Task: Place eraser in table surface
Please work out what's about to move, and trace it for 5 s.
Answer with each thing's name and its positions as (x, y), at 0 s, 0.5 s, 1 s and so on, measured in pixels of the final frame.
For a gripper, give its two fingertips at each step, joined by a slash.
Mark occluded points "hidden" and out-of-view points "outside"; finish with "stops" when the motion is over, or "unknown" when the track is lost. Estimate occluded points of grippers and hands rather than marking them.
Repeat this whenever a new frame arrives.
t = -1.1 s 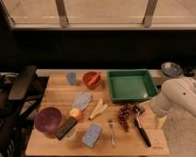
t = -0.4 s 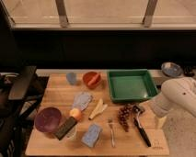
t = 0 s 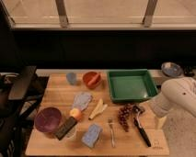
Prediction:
robot's right gripper: (155, 128)/(140, 107) (155, 128)/(140, 107) (155, 128)/(140, 107) (154, 125)/(138, 105) (136, 123)/(117, 105) (122, 126)/(100, 111) (122, 126)/(100, 111) (110, 123)/(88, 110) (85, 122)/(61, 113) (73, 124)/(48, 116) (76, 127)/(52, 118)

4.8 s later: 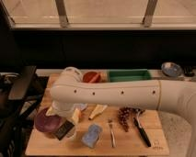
black rectangular eraser: (66, 128) (66, 128) (66, 128) (66, 127) (68, 124) (72, 109) (74, 104) (71, 100) (65, 94) (61, 89) (62, 92)
robot's right gripper: (74, 125)/(49, 117) (78, 131)/(55, 122) (79, 134)/(57, 124) (72, 131)/(62, 127) (69, 124)/(68, 123) (75, 108)/(74, 107) (76, 104)/(75, 104) (77, 103)/(76, 103) (68, 94)/(67, 93) (62, 90)/(61, 89) (62, 93)/(61, 92)

